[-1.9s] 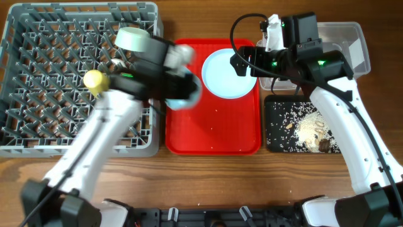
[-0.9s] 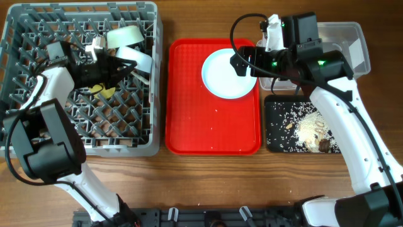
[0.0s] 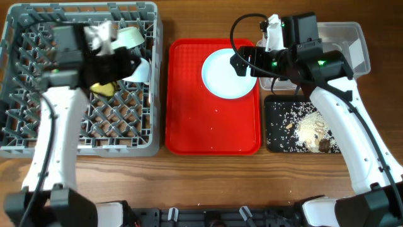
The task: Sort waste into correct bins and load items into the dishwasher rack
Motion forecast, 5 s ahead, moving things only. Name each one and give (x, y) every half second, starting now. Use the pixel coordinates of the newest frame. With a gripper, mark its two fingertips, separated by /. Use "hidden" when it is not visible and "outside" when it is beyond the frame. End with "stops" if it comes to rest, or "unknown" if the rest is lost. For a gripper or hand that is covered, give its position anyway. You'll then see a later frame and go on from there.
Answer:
light blue plate: (229, 74) (229, 74) (229, 74) (229, 74) (225, 77) (209, 92) (201, 107) (203, 108) (214, 114) (218, 117) (220, 118)
robot's left gripper: (138, 61)/(138, 60) (138, 66)/(139, 66) (143, 45)/(166, 40) (202, 64)/(221, 63) (231, 83)/(231, 83) (197, 123)/(205, 125) (204, 84)/(204, 84) (223, 111)/(223, 111) (241, 128)/(243, 128) (178, 93)/(202, 88) (194, 104)/(206, 106)

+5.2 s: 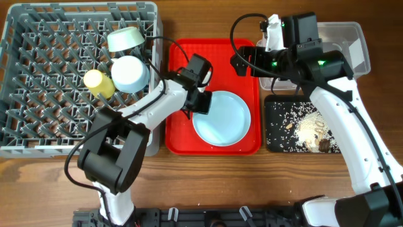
light blue plate: (222, 119) (217, 91) (130, 33) (83, 23) (83, 32) (82, 28) (82, 29) (83, 31) (85, 33) hidden hidden
robot's left gripper: (195, 105)/(207, 107) (197, 101)/(197, 101) (73, 1)/(73, 1) (34, 32)/(34, 32) (38, 26)/(38, 26) (52, 8)/(52, 8) (56, 5)/(56, 5) (64, 9)/(66, 10) (91, 12)/(120, 25) (77, 20)/(113, 12) (86, 41)/(120, 33)

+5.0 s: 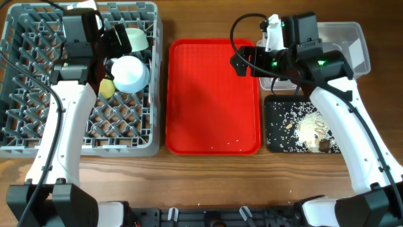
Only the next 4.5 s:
robot's left gripper: (86, 41)/(120, 33) (86, 41)/(120, 33) (86, 41)/(121, 33) (86, 41)/(120, 33) (86, 41)/(120, 33) (86, 41)/(121, 33) (71, 90)/(111, 80) (92, 115)/(126, 113) (105, 121)/(136, 119) (108, 120)/(139, 119)
robot's right gripper: (231, 61)/(260, 62) (246, 31)/(283, 9) (295, 113)/(345, 100) (277, 118)/(312, 108) (274, 121)/(308, 112) stops

